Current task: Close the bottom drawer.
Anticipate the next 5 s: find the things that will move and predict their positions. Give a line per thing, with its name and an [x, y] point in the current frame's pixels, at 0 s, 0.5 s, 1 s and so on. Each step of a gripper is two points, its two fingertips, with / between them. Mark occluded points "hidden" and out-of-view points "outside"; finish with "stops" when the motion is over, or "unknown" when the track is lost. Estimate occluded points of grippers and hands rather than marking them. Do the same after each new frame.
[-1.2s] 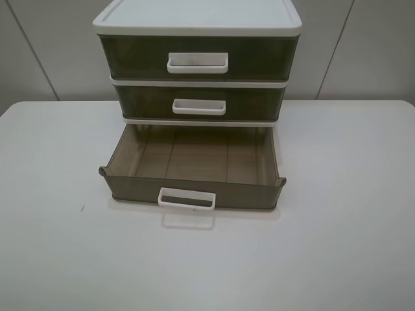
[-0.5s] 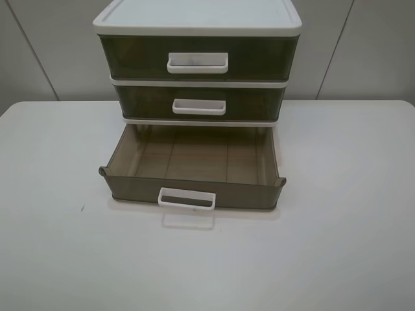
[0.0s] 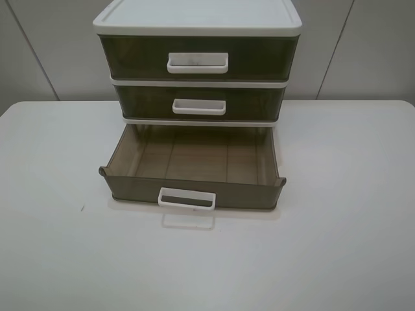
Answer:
translucent olive drawer with white handle: [194, 167] [194, 167] [194, 167] [194, 167] [194, 167] [194, 167] [194, 167] [195, 166] [198, 161] [200, 153] [200, 147]
black robot gripper: outside outside outside [208, 191]/[213, 182] [205, 193]/[209, 185] [202, 193]/[206, 188] [195, 192]/[199, 187] [188, 191]/[192, 186] [191, 182]/[195, 178] [188, 171]/[193, 167] [190, 162]/[195, 159]

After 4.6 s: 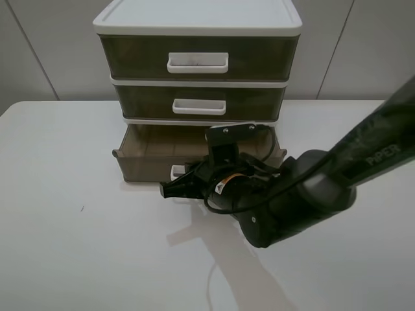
translucent olive drawer with white handle: [200, 151] [200, 145] [199, 140] [200, 134] stops
black robot gripper: [187, 168]/[192, 165] [191, 160]/[196, 157] [190, 152]/[195, 150] [191, 146]/[196, 143] [196, 143]/[201, 140] [195, 144]/[200, 140] [218, 149]/[221, 144] [281, 137]/[283, 127] [325, 117]/[327, 103] outside outside

